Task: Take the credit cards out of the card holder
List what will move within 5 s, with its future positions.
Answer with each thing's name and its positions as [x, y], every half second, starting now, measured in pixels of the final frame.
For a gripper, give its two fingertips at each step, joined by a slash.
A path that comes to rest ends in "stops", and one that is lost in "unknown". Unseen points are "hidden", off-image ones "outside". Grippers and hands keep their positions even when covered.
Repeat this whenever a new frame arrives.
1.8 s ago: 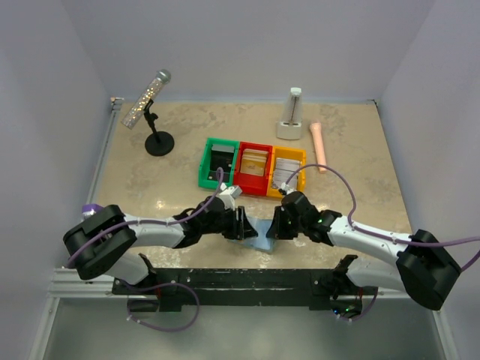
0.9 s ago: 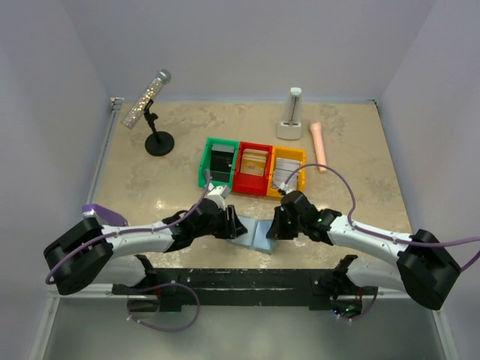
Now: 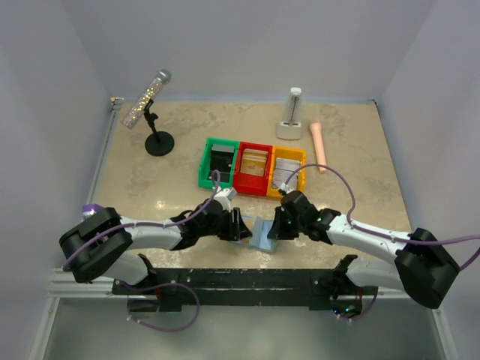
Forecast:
robot's right gripper: [270, 236]/[270, 236] [268, 236]/[271, 236] [267, 236]/[271, 236] [267, 237]/[278, 237] [265, 236]/[278, 236] [270, 240]/[273, 240] [273, 237]/[275, 237] [278, 240]/[289, 239] [275, 225]/[275, 225] [256, 226]/[256, 226] [254, 233]/[263, 232]

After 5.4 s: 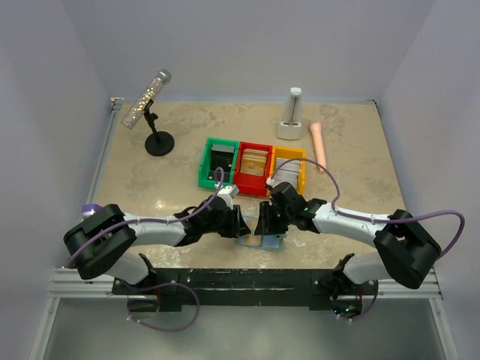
robot's right gripper: [256, 233]/[262, 233] [257, 233]/[264, 233] [258, 233]/[265, 234] [257, 233]/[265, 234] [258, 232]/[266, 233] [260, 233]/[267, 234] [261, 232]/[266, 233] [265, 234]/[267, 234] stops

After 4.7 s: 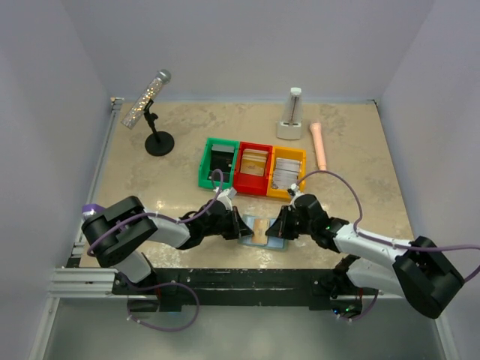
gold credit card: [260, 232] [261, 232] [262, 232] [263, 232] [263, 232] [263, 232] [263, 231] [264, 231] [265, 232] [267, 232] [272, 233]
robot's right gripper: [267, 233]/[267, 233] [268, 233]/[268, 233] [268, 233]/[268, 233] [269, 234]/[269, 234] [265, 233]/[270, 234] [265, 232]/[269, 233] [266, 232]/[269, 233] [268, 231]/[268, 231] [269, 231]/[269, 231] [273, 234]/[273, 234] [279, 234]/[279, 234]

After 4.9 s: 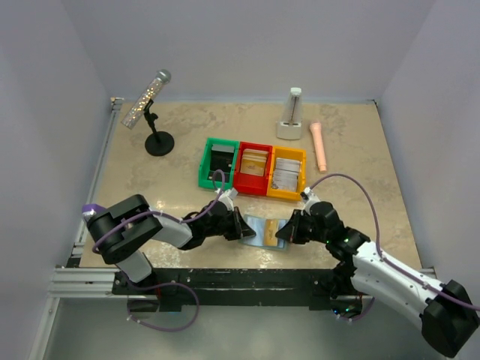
gold credit card: [271, 232] [276, 233] [278, 230] [274, 230] [268, 239] [263, 248] stops
robot's left gripper: [254, 233]/[254, 233] [253, 232]/[258, 232] [251, 231]/[258, 230] [244, 221]/[261, 223] [243, 212]/[249, 222] [251, 229]/[252, 240] [256, 238]/[256, 243] [258, 241]/[258, 241] stops
robot's right gripper: [277, 234]/[277, 234] [281, 235]/[281, 235] [284, 233]/[284, 233] [282, 230]/[282, 230] [275, 240]/[275, 240] [272, 246]/[272, 246] [269, 247]/[269, 247] [268, 248]/[270, 245] [267, 242]/[267, 240] stops

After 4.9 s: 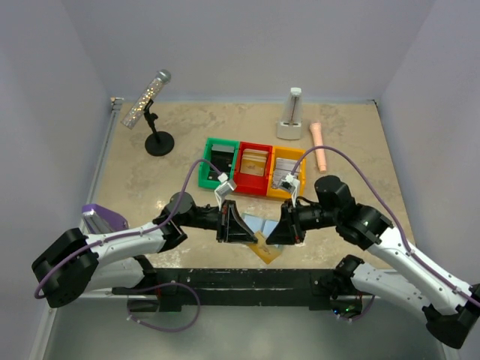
gold credit card: [264, 247] [263, 248] [261, 221] [257, 190] [252, 167] [252, 162] [252, 161] [253, 163] [254, 165] stops
robot's left gripper: [257, 239]/[257, 239] [257, 239]/[257, 239] [241, 211]/[245, 223] [207, 198]/[216, 204] [203, 205]/[212, 211] [205, 213]/[214, 219] [205, 214]/[214, 219] [207, 217]/[216, 222] [210, 218]/[218, 223] stops
robot's right gripper: [266, 241]/[267, 239] [267, 240]/[267, 240] [270, 230]/[270, 230] [253, 172]/[253, 172] [251, 162]/[251, 162] [248, 158]/[248, 158] [250, 160]/[250, 160] [252, 161]/[252, 161] stops

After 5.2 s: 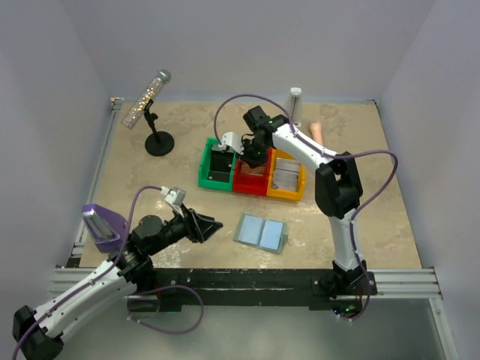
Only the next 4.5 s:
gold credit card: [253, 168] [253, 168] [253, 169] [253, 170] [253, 170] [253, 172] [252, 177] stops
robot's right gripper: [253, 166]/[253, 166] [254, 165]/[254, 165] [253, 168]/[253, 168] [253, 167]/[253, 167] [254, 165]/[254, 164] [254, 164]/[255, 163] [256, 164]/[256, 162] [260, 133]/[261, 130] [261, 185]/[283, 174] [269, 208]/[292, 204]

